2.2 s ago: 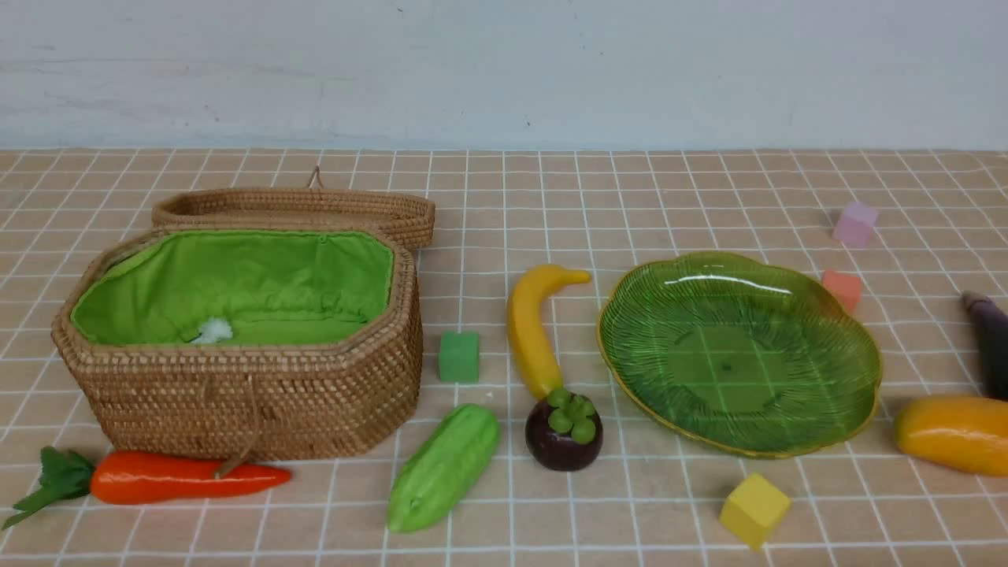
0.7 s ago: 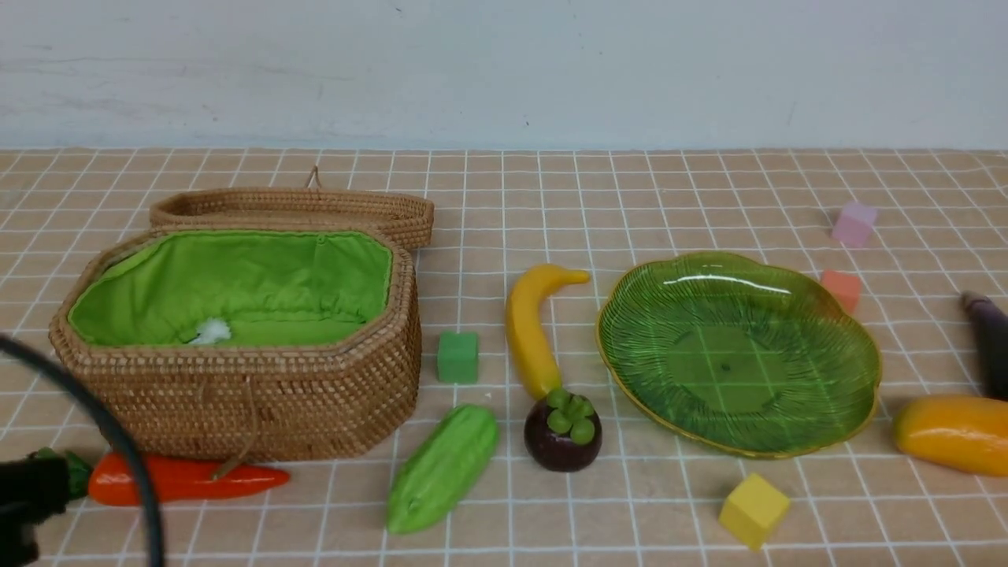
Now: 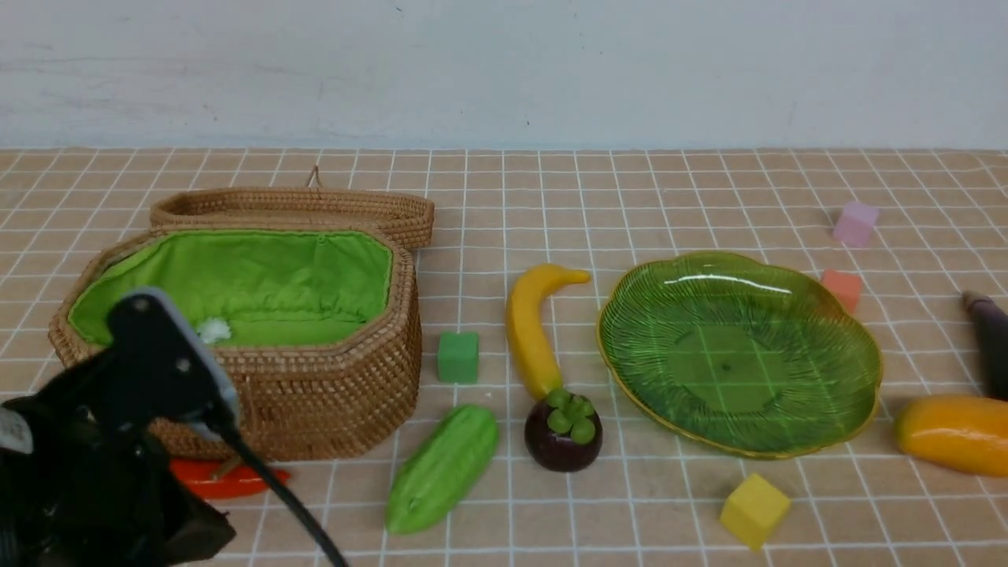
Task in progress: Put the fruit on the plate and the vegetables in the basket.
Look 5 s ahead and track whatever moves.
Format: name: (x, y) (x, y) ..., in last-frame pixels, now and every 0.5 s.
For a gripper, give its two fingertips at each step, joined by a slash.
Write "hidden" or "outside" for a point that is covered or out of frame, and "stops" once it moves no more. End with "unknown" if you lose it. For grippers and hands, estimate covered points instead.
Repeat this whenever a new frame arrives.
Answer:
orange carrot with green leaves: (157, 479) (157, 479) (157, 479) (157, 479) (151, 485) (134, 502) (121, 536) (131, 435) (181, 266) (222, 299) hidden
robot's left gripper: (213, 541)/(213, 541) (152, 493)/(153, 547) (189, 483)/(180, 560) (177, 462)/(175, 538) (179, 453)/(180, 526) (179, 461)/(179, 531) (153, 537)/outside (133, 458)/(146, 507) (239, 224)/(247, 267) (226, 186)/(262, 272) (437, 480)/(441, 483)

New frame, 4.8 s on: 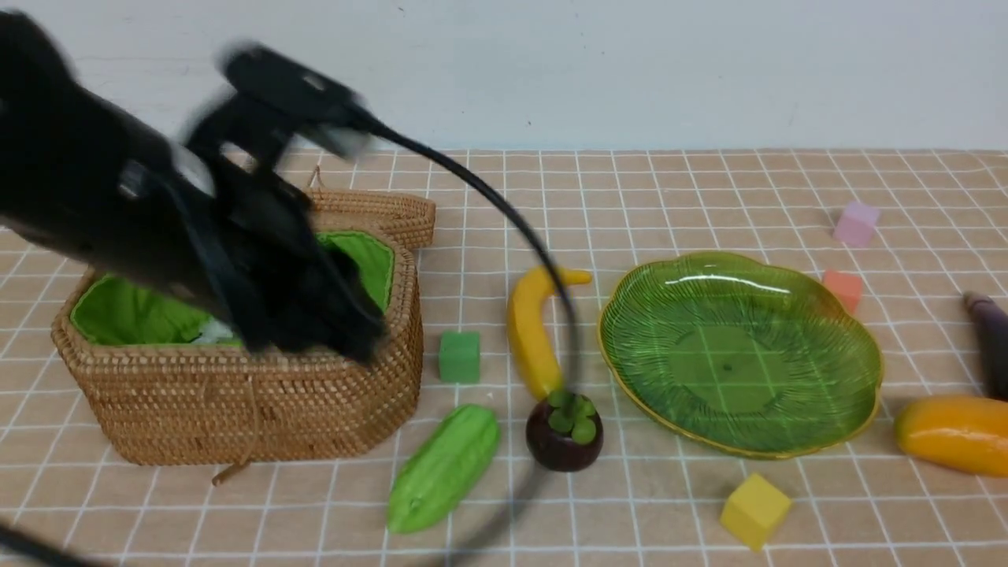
green cucumber: (444, 468) (444, 468) (444, 468) (446, 453) (310, 365) (183, 295) (208, 325) (213, 331) hidden hidden hidden
yellow banana: (535, 326) (535, 326) (535, 326) (535, 326) (535, 326) (535, 326) (535, 326) (535, 326) (535, 331) (549, 240) (655, 221)
robot's left gripper: (356, 329)/(374, 342) (416, 475)/(467, 513) (426, 451)/(468, 488) (466, 490)/(502, 531) (264, 180)/(286, 237) (193, 219)/(204, 280) (358, 236)/(396, 266) (526, 301)/(575, 315) (511, 314)/(555, 333) (525, 249)/(557, 260) (704, 250)/(738, 267)

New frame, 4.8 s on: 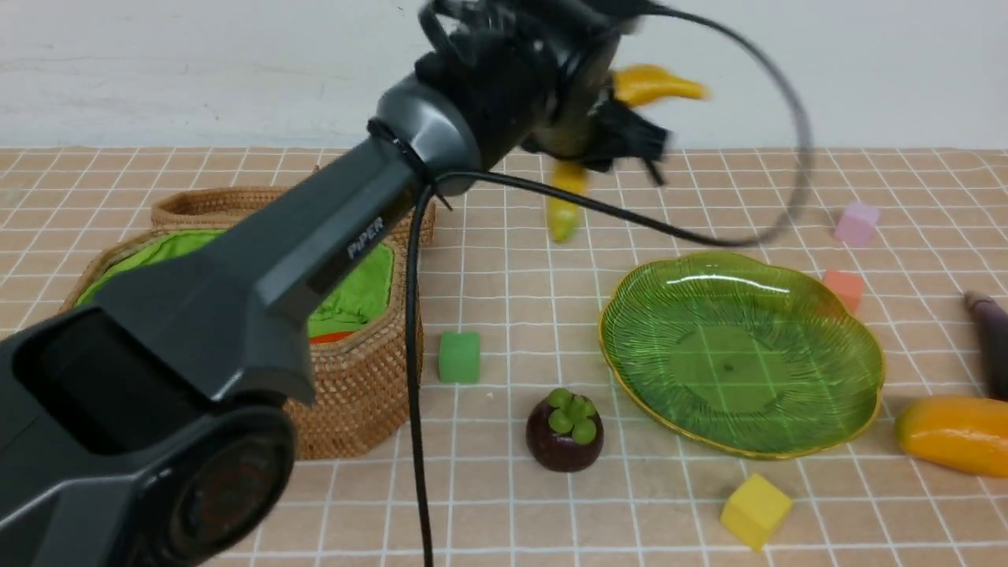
yellow banana: (595, 137) (743, 346) stops
dark purple mangosteen: (564, 432) (564, 432) (564, 432) (562, 432) (551, 356) (633, 332) (651, 333) stops
orange mango: (964, 435) (964, 435) (964, 435) (964, 435) (964, 435) (964, 435) (964, 435) (964, 435) (964, 435) (929, 412) (871, 374)
robot's left gripper: (590, 145)/(627, 156) (712, 305)/(755, 337) (613, 279)/(646, 315) (563, 376)/(599, 449) (552, 324)/(591, 382) (656, 277)/(707, 329) (596, 202)/(640, 227) (242, 412)/(242, 412) (34, 556)/(34, 556) outside outside
robot's right gripper: outside outside outside outside outside outside outside (954, 355)/(988, 345) (960, 436)/(988, 399) (957, 485)/(972, 420) (962, 463)/(997, 417)

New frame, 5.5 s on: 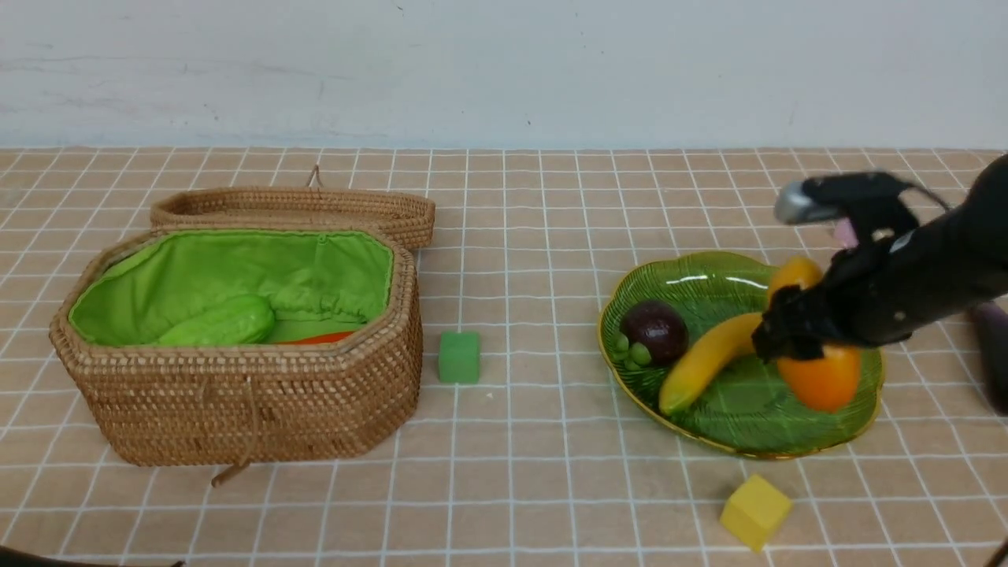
yellow banana: (740, 348) (731, 338) (722, 331) stops
orange mango: (813, 335) (784, 346) (759, 354) stops
purple eggplant: (994, 348) (994, 351) (992, 346) (945, 244) (315, 104) (252, 337) hidden hidden hidden hidden hidden
robot's left gripper: outside (190, 533)/(190, 533) (194, 492)/(194, 492) (142, 434)/(142, 434) (10, 353)/(10, 353) (12, 354)/(12, 354) (11, 478)/(11, 478) outside outside stops
robot's right gripper: (752, 352)/(806, 340) (928, 268)/(1000, 275) (972, 379)/outside (894, 252)/(946, 261) (310, 159)/(353, 140) (278, 234)/(340, 193) (646, 109)/(647, 109) outside outside outside outside

